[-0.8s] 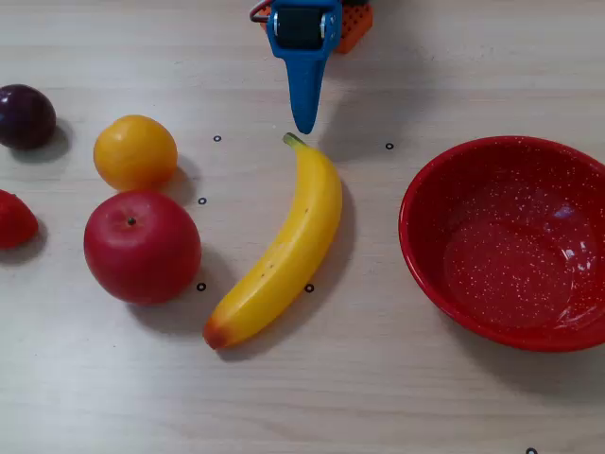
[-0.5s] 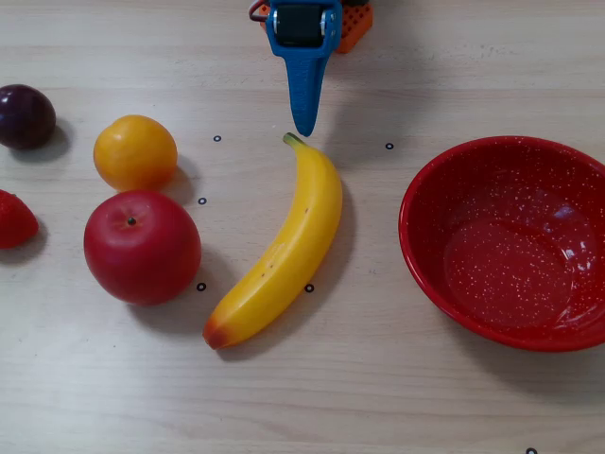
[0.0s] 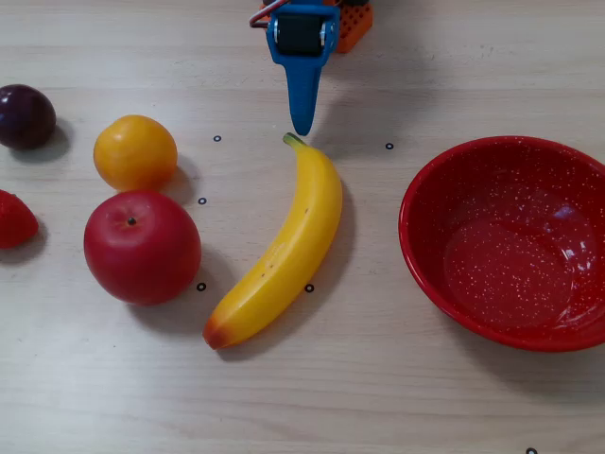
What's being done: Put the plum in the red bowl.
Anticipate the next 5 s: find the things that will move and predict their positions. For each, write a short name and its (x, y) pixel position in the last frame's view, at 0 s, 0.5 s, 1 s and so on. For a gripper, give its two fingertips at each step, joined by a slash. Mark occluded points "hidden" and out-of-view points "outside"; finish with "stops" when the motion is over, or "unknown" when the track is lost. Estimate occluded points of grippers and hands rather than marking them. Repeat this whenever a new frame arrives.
blue gripper: (302, 131)/(302, 134) (237, 92)/(234, 92) (130, 76)/(128, 84) (23, 60)/(21, 77) (24, 68)/(0, 112) (31, 84)/(0, 138) (31, 94)/(2, 153) (30, 99)/(5, 160) (30, 100)/(9, 162) (34, 103)/(18, 164) (33, 102)/(18, 161)

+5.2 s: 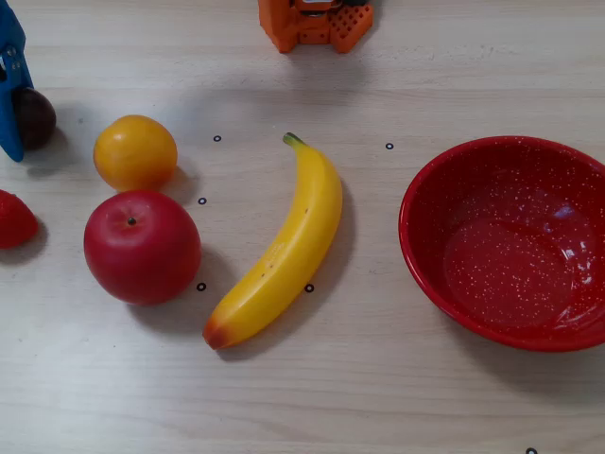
dark purple plum: (24, 118) (19, 101) (7, 59) (257, 21) (560, 30) (541, 163) (542, 225) (544, 288) (537, 289) stops
blue gripper: (33, 102)/(18, 160) (28, 85)/(15, 142) (11, 47)/(5, 101) (248, 46)/(280, 64) (516, 47)/(602, 59) (489, 144)/(575, 190) (456, 121)/(506, 148) (423, 97)/(437, 105) outside (284, 61)/(283, 63) (290, 129)/(290, 131)

